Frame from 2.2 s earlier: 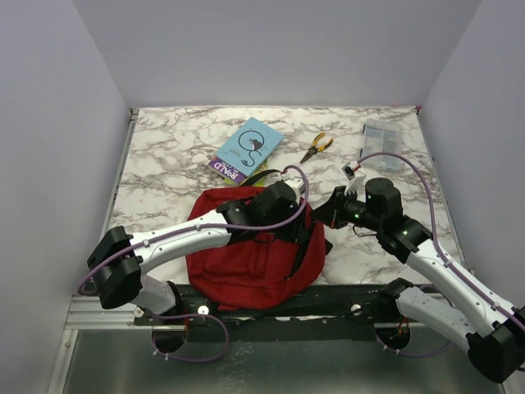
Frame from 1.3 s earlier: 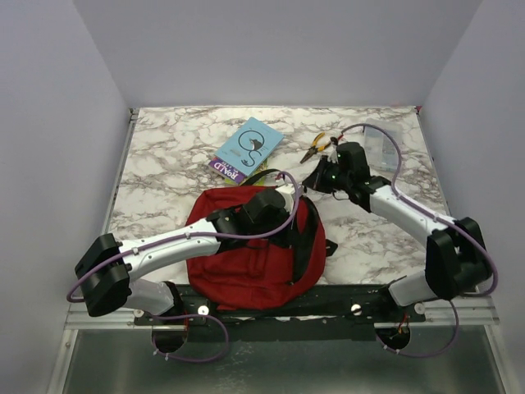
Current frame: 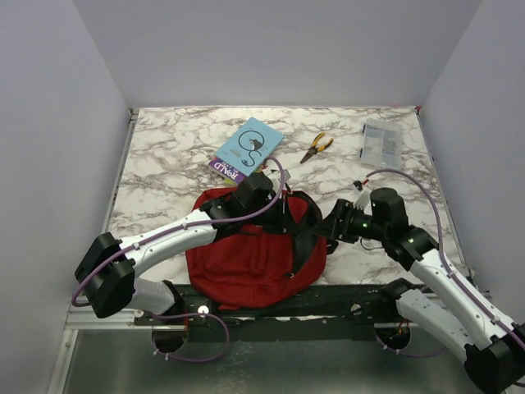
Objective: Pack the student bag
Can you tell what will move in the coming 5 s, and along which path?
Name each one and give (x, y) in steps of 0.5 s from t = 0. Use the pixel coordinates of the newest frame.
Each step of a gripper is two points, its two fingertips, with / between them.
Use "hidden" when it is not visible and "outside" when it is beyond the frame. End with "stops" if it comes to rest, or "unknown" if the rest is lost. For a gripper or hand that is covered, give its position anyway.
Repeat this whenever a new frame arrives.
robot's left gripper: (300, 231)/(300, 231) (302, 234)/(302, 234) (276, 259)/(288, 267) (282, 273)/(294, 284) (292, 277)/(298, 284) (295, 284)/(295, 284) (277, 290)/(277, 290) (274, 291)/(274, 291) (273, 291)/(273, 291) (259, 281)/(276, 286) (237, 209)/(262, 215)
robot's right gripper: (312, 230)/(323, 233) (301, 217)/(308, 227) (298, 219)/(298, 219) (298, 219)/(298, 219) (298, 219)/(298, 219) (299, 219)/(299, 219) (307, 218)/(307, 218) (312, 218)/(312, 218) (316, 218)/(316, 218) (316, 203)/(325, 207) (308, 167)/(323, 173)

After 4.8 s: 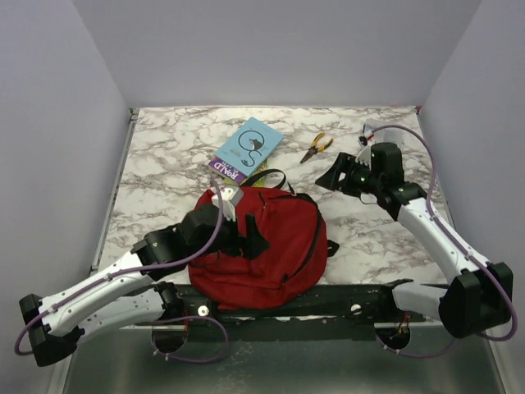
light blue book: (250, 146) (250, 146) (250, 146) (250, 146) (253, 144) (264, 140) (262, 151) (265, 155) (268, 153) (276, 159) (293, 172)
robot's left gripper: (246, 238)/(269, 245) (233, 150)/(262, 156) (233, 154)/(260, 159) (237, 156)/(264, 162) (237, 156)/(263, 162) (226, 152)/(251, 152) (245, 165)/(256, 156) (251, 160)/(255, 154) (252, 158)/(252, 157) (260, 162)/(260, 161) (278, 174)/(278, 173)
robot's right gripper: (317, 182)/(332, 186) (291, 140)/(300, 151) (281, 132)/(286, 144) (276, 138)/(278, 144) (279, 144)/(279, 145) (300, 130)/(300, 131) (293, 144)/(292, 145) (300, 155)/(299, 156) (303, 152)/(300, 158) (300, 175)/(304, 181) (317, 187)/(320, 190)

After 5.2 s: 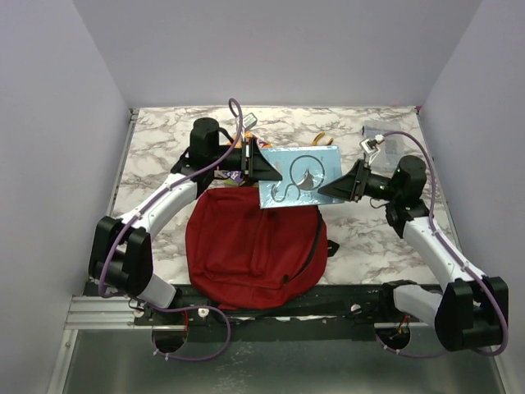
light blue book: (300, 176) (301, 182) (312, 186) (358, 178) (383, 183) (365, 193) (336, 210) (313, 225) (305, 225) hidden hidden
robot's left gripper: (281, 176)/(281, 176) (282, 181)/(282, 181) (270, 174)/(283, 176) (272, 183)/(293, 191) (304, 227)/(323, 234) (310, 227)/(310, 227) (297, 204)/(297, 204) (304, 209)/(304, 209) (319, 209)/(319, 209) (314, 209)/(314, 209) (295, 212)/(295, 212)
robot's right gripper: (320, 190)/(321, 190) (324, 199)/(322, 199) (324, 198)/(324, 199) (360, 198)/(362, 199) (386, 195)/(388, 196) (367, 209)/(369, 210) (346, 226)/(348, 227) (325, 235)/(326, 237) (296, 243)/(297, 244) (276, 245)/(279, 248) (284, 234)/(293, 238)

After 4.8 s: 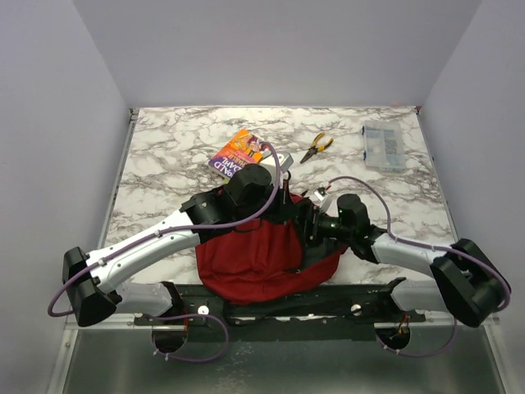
robot's left gripper: (299, 211)/(299, 211) (295, 212)/(295, 212) (295, 212)/(295, 212) (295, 212)/(295, 212) (294, 213)/(294, 213) (294, 218)/(294, 218) (292, 228)/(311, 234) (212, 170)/(231, 156) (197, 165)/(210, 145) (208, 165)/(214, 145) (216, 163)/(217, 158)
robot's right gripper: (280, 234)/(289, 239) (274, 241)/(281, 245) (282, 238)/(289, 241) (280, 238)/(291, 242) (279, 240)/(289, 243) (301, 215)/(317, 218) (298, 183)/(316, 185) (275, 203)/(288, 205) (278, 201)/(290, 202) (279, 197)/(291, 198) (279, 194)/(291, 195)

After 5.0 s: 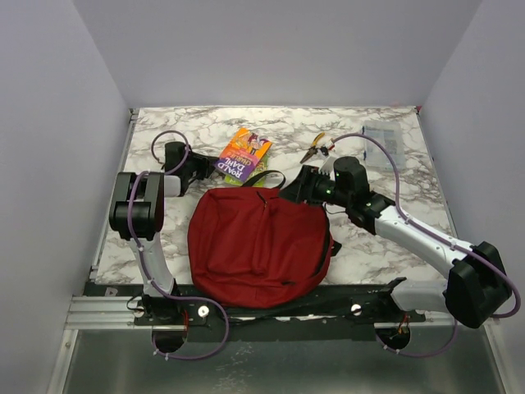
orange and purple Roald Dahl book: (243, 154) (248, 146) (277, 170) (290, 181) (297, 174) (302, 172) (289, 169) (275, 181) (276, 197) (282, 209) (339, 189)
robot's left gripper: (216, 162)/(217, 158) (223, 139)/(223, 139) (247, 165)/(247, 165) (255, 179)/(255, 178) (258, 207)/(256, 198) (278, 198)/(282, 193) (278, 186)/(278, 186) (242, 190)/(243, 190) (252, 209)/(252, 209) (254, 212)/(254, 212) (259, 224)/(267, 219)
robot's right gripper: (279, 194)/(291, 195) (278, 187)/(290, 193) (279, 183)/(282, 194) (292, 187)/(292, 188) (303, 177)/(302, 178) (304, 176)/(303, 178) (306, 179)/(304, 183) (291, 193)/(299, 195) (292, 208)/(297, 206) (296, 221)/(295, 221) (334, 194)/(335, 194)

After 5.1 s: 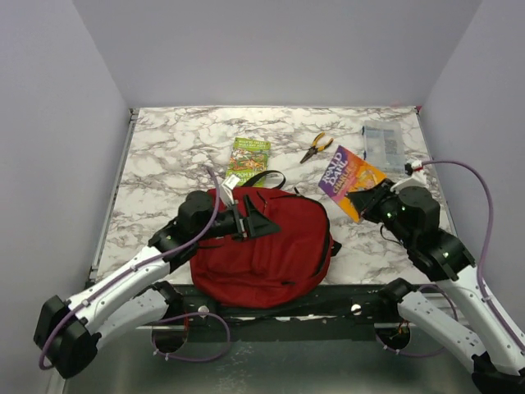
orange and purple Roald Dahl book: (353, 184) (408, 185) (405, 190) (379, 197) (338, 212) (305, 234) (294, 230) (286, 228) (285, 228) hidden (277, 236)
robot's left gripper: (268, 230)/(280, 227) (314, 226)/(335, 230) (316, 231)/(325, 233) (320, 232)/(320, 232) (297, 210)/(297, 210) (291, 206)/(291, 206) (283, 204)/(283, 204) (298, 213)/(298, 213) (291, 211)/(291, 211) (289, 212)/(289, 212) (286, 214)/(286, 214)
robot's right gripper: (352, 194)/(354, 194) (400, 195)/(402, 196) (397, 200)/(400, 201) (381, 203)/(383, 204) (332, 226)/(334, 227) (314, 243)/(316, 243) (306, 247)/(307, 247) (274, 235)/(277, 239) (288, 234)/(295, 237) (284, 233)/(293, 239) (278, 246)/(286, 249)

